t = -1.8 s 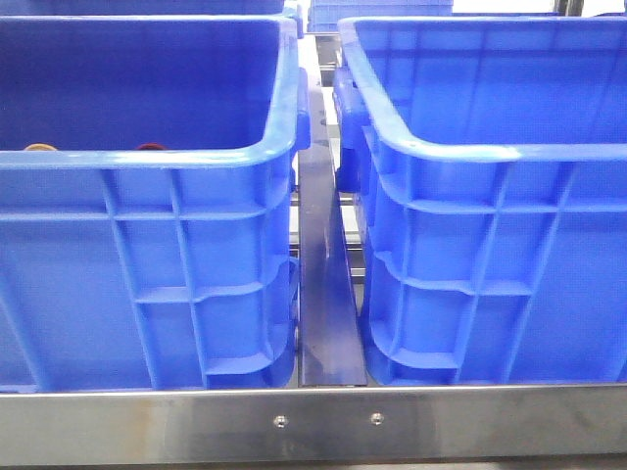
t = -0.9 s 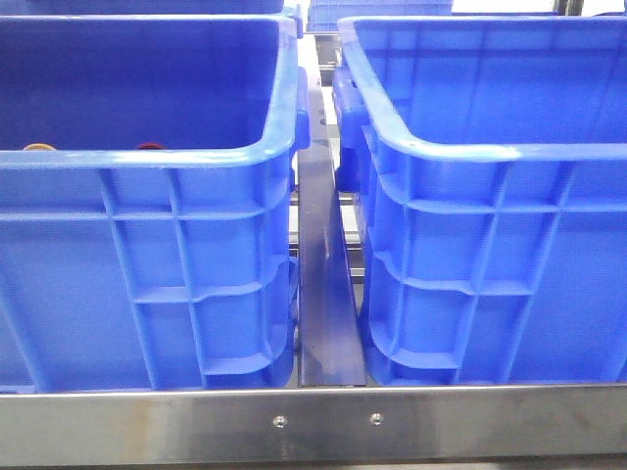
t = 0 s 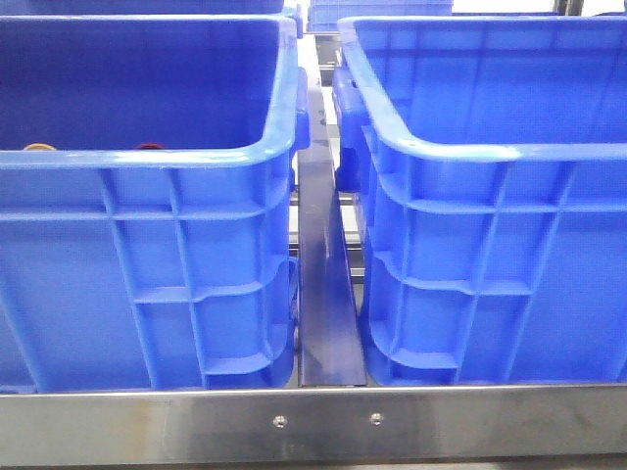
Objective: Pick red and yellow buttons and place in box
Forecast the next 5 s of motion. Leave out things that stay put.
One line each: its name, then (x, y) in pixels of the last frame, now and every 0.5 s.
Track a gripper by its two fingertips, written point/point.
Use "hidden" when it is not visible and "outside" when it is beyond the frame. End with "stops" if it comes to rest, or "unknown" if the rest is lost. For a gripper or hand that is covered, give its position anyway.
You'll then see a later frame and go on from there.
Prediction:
yellow push button: (35, 172) (35, 172) (35, 172) hidden hidden (37, 77) (146, 37) (300, 41) (307, 39) stops
left gripper: outside outside (0, 139)/(33, 133) (5, 173)/(38, 166) (5, 166)/(35, 158) (24, 94)/(54, 84) (137, 45)/(173, 37) (293, 41)/(332, 34) (300, 43)/(344, 34) stops

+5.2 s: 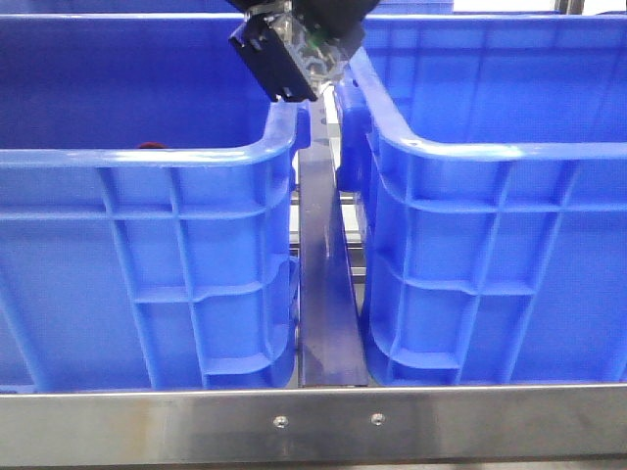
yellow push button: (309, 39) (309, 39) (328, 36) (377, 27) (491, 27) (524, 82) (516, 122) (506, 148) stops
left gripper: (302, 43)/(347, 34) (302, 43)/(347, 34) (295, 41)/(354, 31) (278, 37)/(371, 22) (274, 36)/(376, 19) (275, 35)/(378, 16) (276, 33)/(379, 15) (277, 32)/(379, 13) (277, 30)/(380, 12) (277, 29)/(380, 12) (161, 18)/(266, 1)
right gripper: outside outside (390, 22)/(399, 0) (404, 4)/(418, 0) (490, 0)/(517, 0) (514, 46)/(552, 50) (497, 91)/(545, 96) (482, 115)/(540, 119) (489, 67)/(565, 72) outside outside

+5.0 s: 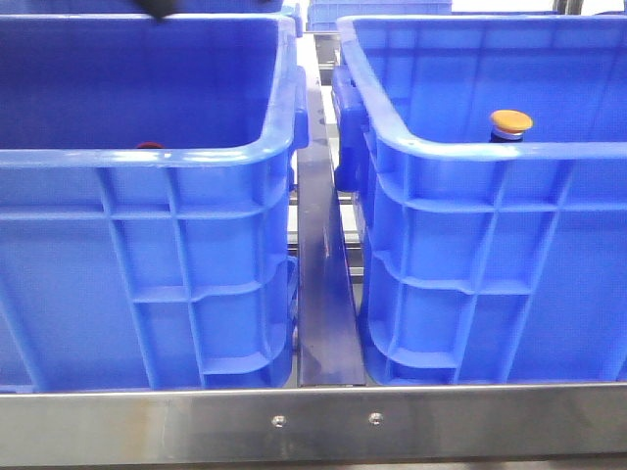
red push button: (145, 171) (145, 171) (145, 171) (145, 171) (145, 171) (153, 95) (195, 35) (297, 22) (316, 20) stops
left gripper: (162, 18)/(266, 1) (15, 114)/(122, 104) (49, 139)/(132, 131) (83, 165)/(142, 157) (118, 191)/(152, 184) (134, 121)/(165, 111) (175, 63)/(209, 53) (274, 55)/(309, 43) (294, 54)/(328, 43) stops

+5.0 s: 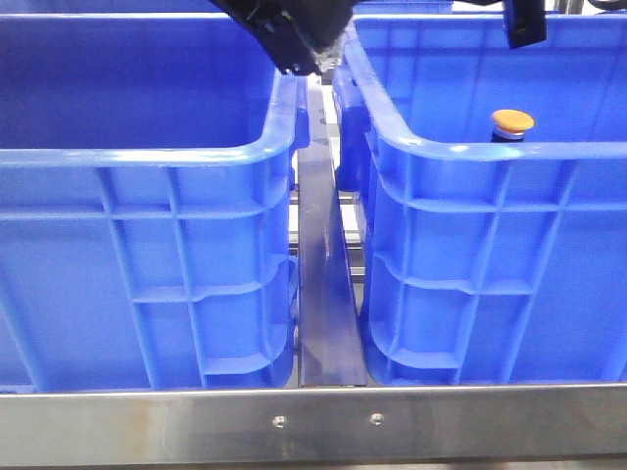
red push button: (316, 21) (428, 8) (564, 37) (625, 82) (604, 120) (600, 142) stops
left gripper: (294, 56)/(328, 45) (276, 52)/(347, 40) (268, 50)/(355, 38) (272, 44)/(360, 31) (282, 27)/(371, 12) (284, 23)/(374, 8) (287, 18)/(377, 3) outside outside outside outside
right gripper: (353, 0)/(362, 0) outside outside outside (589, 87)/(625, 92) (581, 113)/(621, 116) (578, 103)/(625, 109) outside outside outside outside

